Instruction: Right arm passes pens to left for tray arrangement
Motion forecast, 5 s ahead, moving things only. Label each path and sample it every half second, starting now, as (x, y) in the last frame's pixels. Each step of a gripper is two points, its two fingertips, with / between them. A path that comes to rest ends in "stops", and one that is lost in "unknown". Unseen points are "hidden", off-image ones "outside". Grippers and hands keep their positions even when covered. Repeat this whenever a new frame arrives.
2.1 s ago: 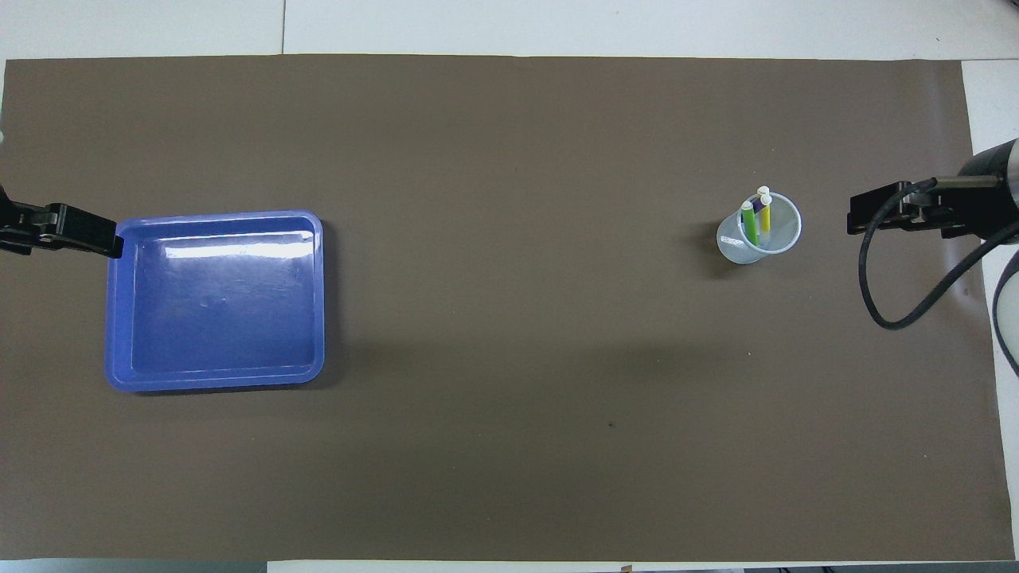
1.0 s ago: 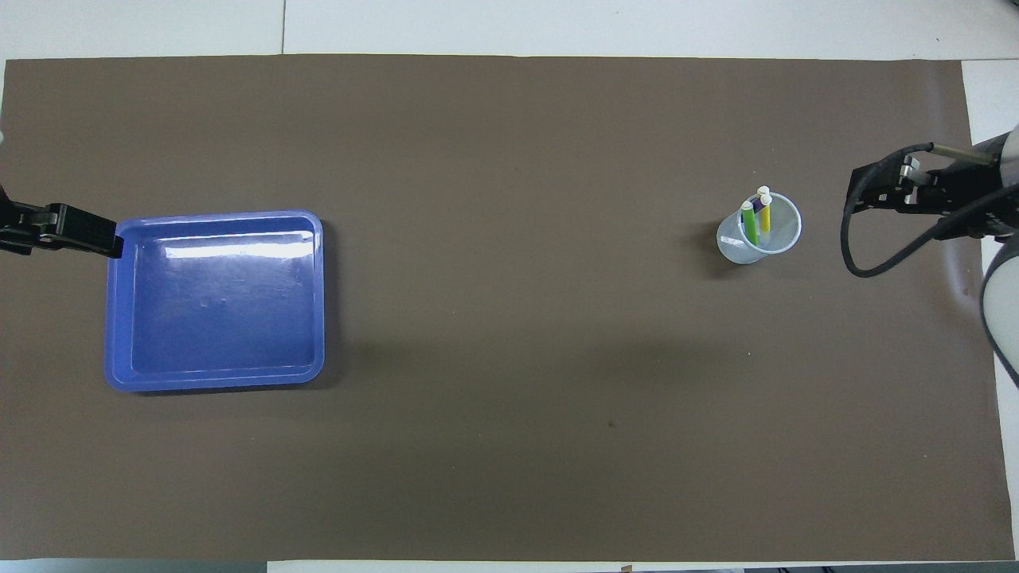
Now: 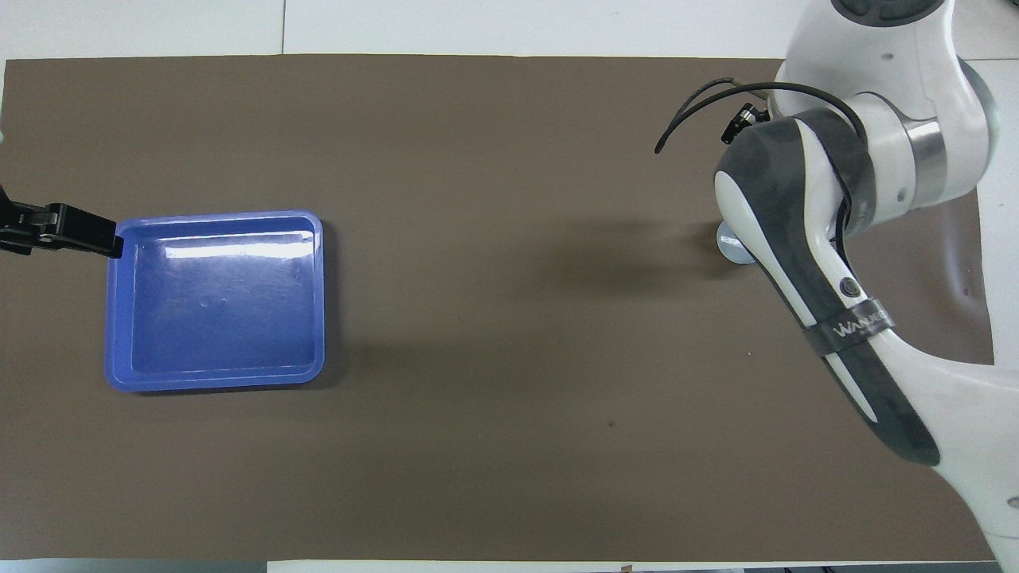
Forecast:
green pen: hidden hidden (750, 226) (750, 226) (750, 226) (750, 226) hidden (742, 210) (623, 178) (546, 172) (431, 215)
robot's left gripper: (110, 246)/(24, 244) (110, 246)/(24, 244) (110, 246)/(24, 244) (110, 246)/(24, 244) (110, 246)/(24, 244) (110, 246)/(24, 244) (110, 247)/(24, 244) (109, 255)/(22, 253) (124, 261)/(40, 268) (214, 225)/(158, 291) (255, 147)/(251, 245)
robot's right gripper: (800, 196)/(740, 159) (758, 210)/(709, 179) (752, 219)/(720, 197) (755, 215)/(729, 196) (759, 214)/(736, 196) (753, 210)/(744, 203) (773, 194)/(763, 186) (772, 202)/(761, 191) (670, 165)/(661, 151) (553, 168)/(544, 152) (457, 204)/(446, 189)

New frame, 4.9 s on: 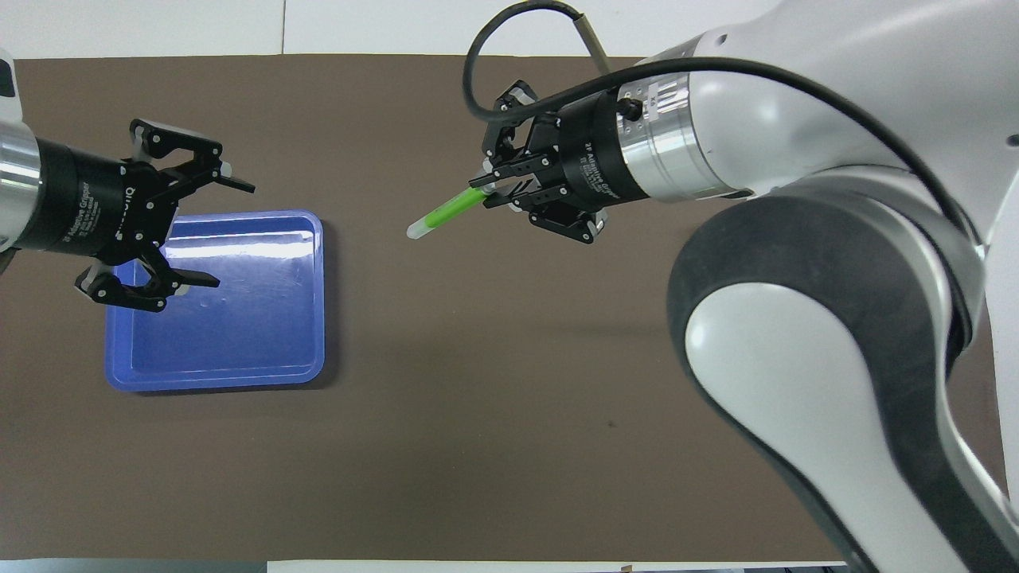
green pen: (451, 210) (374, 231) (363, 228) (363, 228) (363, 228) (361, 230) (360, 231) (342, 213) (246, 227) (229, 263) (234, 290)
robot's left gripper: (248, 161)/(233, 256) (310, 164)/(324, 257) (331, 185)/(350, 273) (345, 190)/(361, 268) (362, 205)/(373, 262) (364, 219)/(368, 237) (364, 219)/(368, 236) (357, 211)/(361, 228) (249, 207)/(250, 223) (223, 261)/(215, 270) (243, 278)/(232, 281)
robot's right gripper: (469, 199)/(458, 185) (416, 216)/(404, 202) (405, 213)/(393, 198) (405, 213)/(393, 199) (405, 214)/(393, 199) (404, 217)/(391, 202) (403, 217)/(391, 202) (452, 228)/(404, 186) (619, 205)/(544, 165) (755, 201)/(680, 187) (786, 193)/(718, 195)

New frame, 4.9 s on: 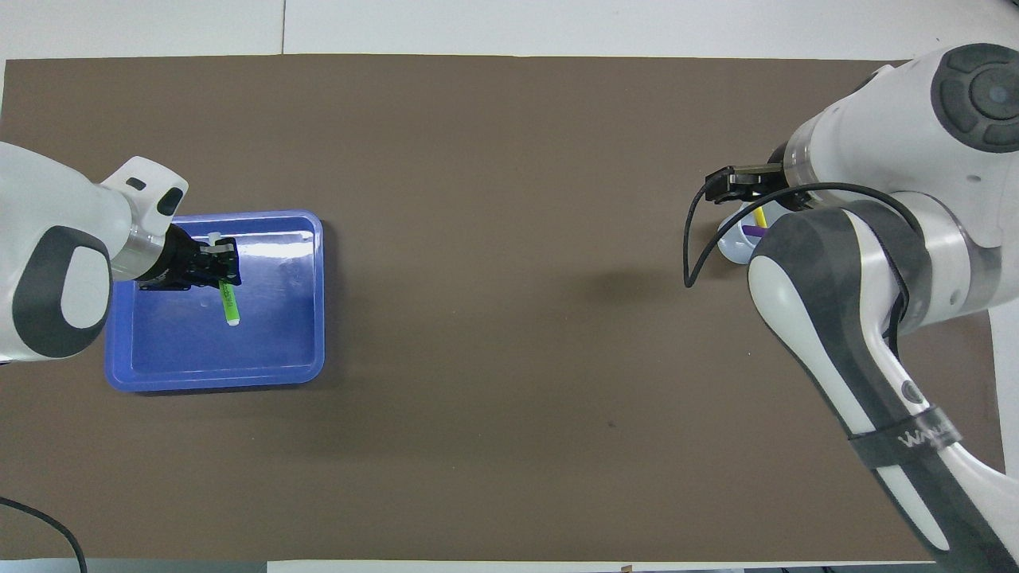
green pen: (228, 291) (251, 288) (261, 291) (271, 293) stops
robot's left gripper: (231, 276)/(221, 279) (258, 279)/(248, 281) (272, 281)/(261, 283) (278, 288)/(263, 291) (292, 282)/(238, 291) (282, 275)/(225, 284) (258, 254)/(194, 268) (228, 253)/(157, 271) (226, 260)/(154, 278) stops
robot's right gripper: (791, 194)/(721, 194) (780, 189)/(718, 200) (774, 183)/(722, 199) (769, 185)/(735, 196) (756, 188)/(755, 189) (776, 182)/(768, 185) (783, 204)/(731, 220) (775, 218)/(736, 231) (768, 216)/(736, 228) (762, 214)/(750, 218) (798, 207)/(784, 211)

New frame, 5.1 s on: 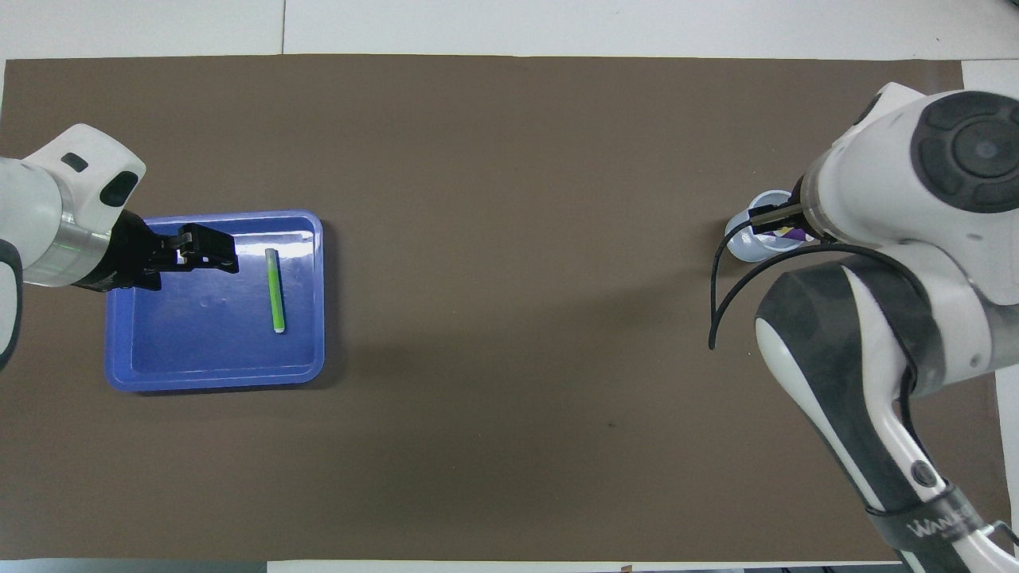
yellow pen: hidden (732, 228) (523, 220) (468, 225) (386, 232) (368, 232) (368, 233) (368, 236) (369, 235) (352, 228) (295, 224)
robot's left gripper: (229, 262)/(157, 279) (239, 261)/(171, 285) (249, 223)/(210, 295) (255, 183)/(259, 281) (319, 196)/(338, 290) (359, 218)/(383, 308) (363, 221)/(382, 286) (362, 222)/(371, 248) (366, 221)/(373, 238) (364, 216)/(371, 233) (318, 196)/(325, 212)
robot's right gripper: (799, 212)/(784, 215) (708, 215)/(695, 212) (568, 205)/(558, 193) (480, 220)/(471, 206) (418, 224)/(410, 208) (411, 226)/(403, 210) (411, 228)/(403, 211) (411, 230)/(403, 213) (415, 224)/(407, 208) (417, 232)/(401, 198) (534, 255)/(475, 193)

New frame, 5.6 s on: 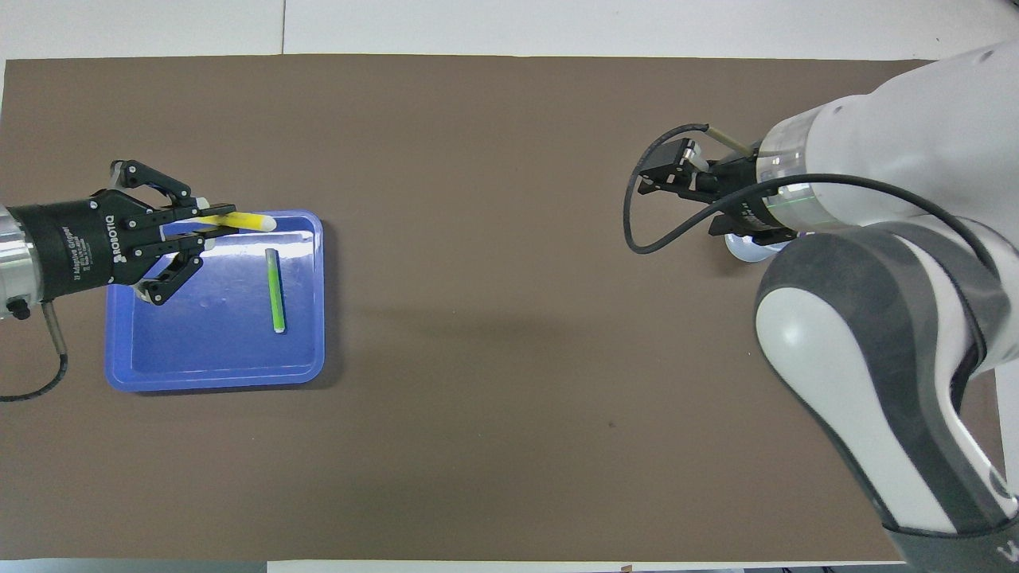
yellow pen: (232, 220) (190, 268) (193, 300) (209, 306) (220, 304) stops
purple pen: hidden (777, 232) (777, 232) (777, 232) (777, 232) (777, 232) (777, 230) (775, 217) (784, 202) (645, 189) (512, 190)
robot's left gripper: (208, 212)/(210, 227) (181, 256)/(175, 265) (202, 296)/(191, 299) (219, 301)/(208, 303) (224, 299)/(214, 301) (238, 291)/(187, 299) (209, 260)/(148, 273) (200, 229)/(142, 268) (206, 194)/(178, 272) (215, 161)/(224, 260) (313, 212)/(333, 307)
robot's right gripper: (727, 220)/(664, 183) (836, 223)/(776, 191) (864, 239)/(811, 210) (847, 243)/(800, 217) (827, 246)/(788, 217) (818, 246)/(786, 221) (803, 233)/(795, 226) (805, 220)/(797, 213) (838, 203)/(828, 195) (692, 196)/(685, 182) (541, 192)/(537, 173)

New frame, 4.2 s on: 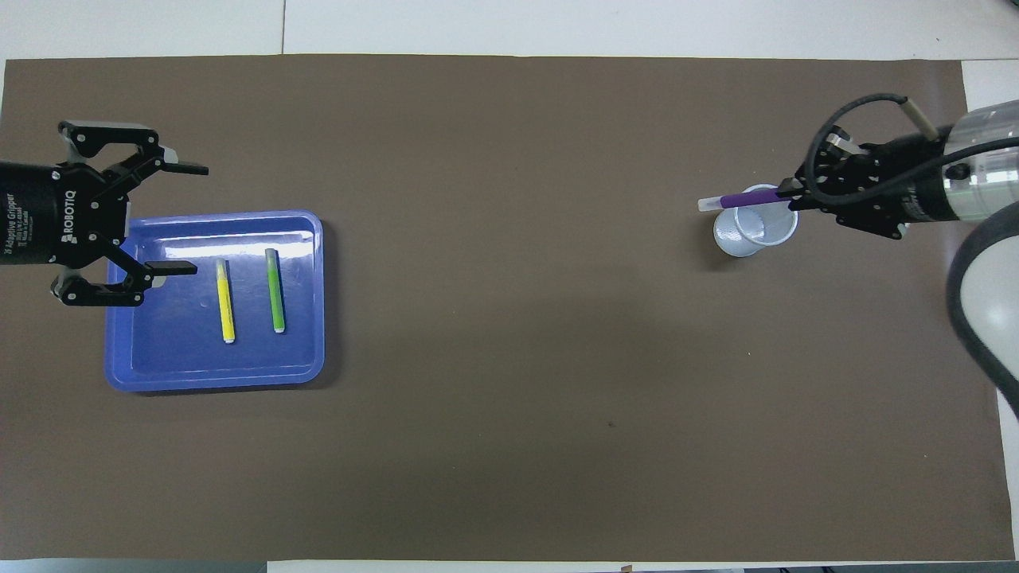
purple pen: (744, 199) (580, 183) (478, 201) (394, 229) (373, 251) (374, 253) (374, 253) (375, 252) (375, 249) (320, 244) (225, 269)
robot's left gripper: (198, 171)/(188, 261) (252, 183)/(264, 281) (356, 223)/(379, 318) (378, 214)/(411, 305) (357, 201)/(389, 288) (364, 209)/(387, 278) (370, 220)/(385, 263) (368, 234)/(373, 251) (367, 235)/(372, 251) (337, 220)/(342, 237) (218, 243)/(217, 258)
robot's right gripper: (802, 199)/(792, 190) (643, 189)/(638, 172) (491, 202)/(488, 183) (428, 244)/(423, 225) (411, 262)/(405, 243) (413, 262)/(407, 244) (414, 262)/(408, 244) (414, 255)/(408, 236) (414, 255)/(408, 237) (476, 270)/(446, 193) (664, 249)/(603, 196)

